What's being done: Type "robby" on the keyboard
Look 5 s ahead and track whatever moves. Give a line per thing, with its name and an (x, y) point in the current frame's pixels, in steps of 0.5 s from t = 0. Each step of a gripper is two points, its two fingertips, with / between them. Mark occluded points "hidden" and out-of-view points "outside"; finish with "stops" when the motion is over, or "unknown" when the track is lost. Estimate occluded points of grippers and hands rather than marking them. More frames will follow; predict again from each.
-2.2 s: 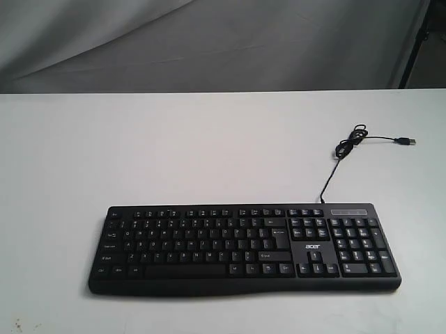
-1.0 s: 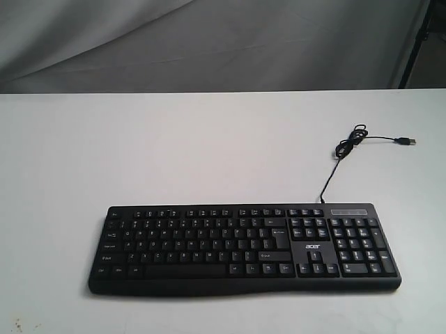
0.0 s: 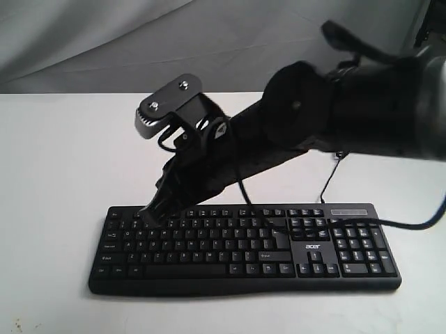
robot's right gripper: (163, 185)/(163, 185) (162, 223)/(162, 223) (163, 220)/(163, 220) (161, 220)/(161, 220) (164, 226)/(164, 226) (163, 220)/(163, 220) (220, 209)/(220, 209) (223, 220)/(223, 220) (223, 221)/(223, 221) (224, 226)/(224, 226) (225, 228)/(225, 228)

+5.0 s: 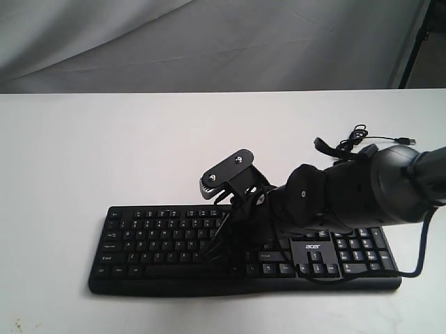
robot's right gripper: (225, 228)/(225, 228) (183, 218)/(183, 218) (173, 245)/(173, 245) (177, 250)/(177, 250) (179, 254)/(179, 254) (177, 245)/(177, 245) (179, 250)/(179, 250) (174, 219)/(174, 219) (182, 220)/(182, 220) (182, 221)/(182, 221) (186, 229)/(186, 229)

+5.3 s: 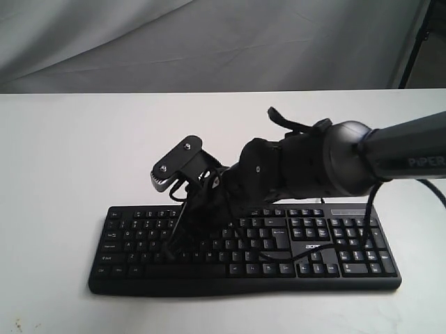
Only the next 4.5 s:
robot's right gripper: (184, 220)/(184, 220) (295, 193)/(295, 193) (351, 133)/(351, 133) outside outside outside outside stops

